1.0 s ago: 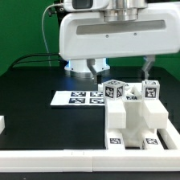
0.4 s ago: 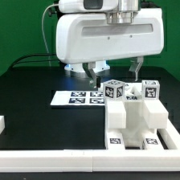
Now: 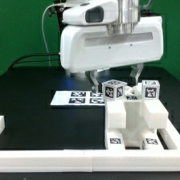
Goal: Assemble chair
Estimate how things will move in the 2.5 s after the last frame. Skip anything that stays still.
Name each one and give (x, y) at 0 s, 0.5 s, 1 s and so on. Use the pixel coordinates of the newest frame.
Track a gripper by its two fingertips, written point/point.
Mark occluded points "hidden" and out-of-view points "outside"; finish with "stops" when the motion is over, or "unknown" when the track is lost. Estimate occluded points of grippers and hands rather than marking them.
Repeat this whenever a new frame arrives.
white chair nut: (114, 90) (116, 90) (116, 90) (117, 90) (119, 90) (123, 90)
white chair assembly: (132, 117) (134, 117) (134, 117) (137, 117) (139, 117) (142, 116)
gripper: (100, 93)/(129, 87) (104, 95)/(124, 92) (109, 93)/(123, 93) (115, 92)/(125, 95) (119, 92)/(124, 96) (124, 92)/(123, 96)

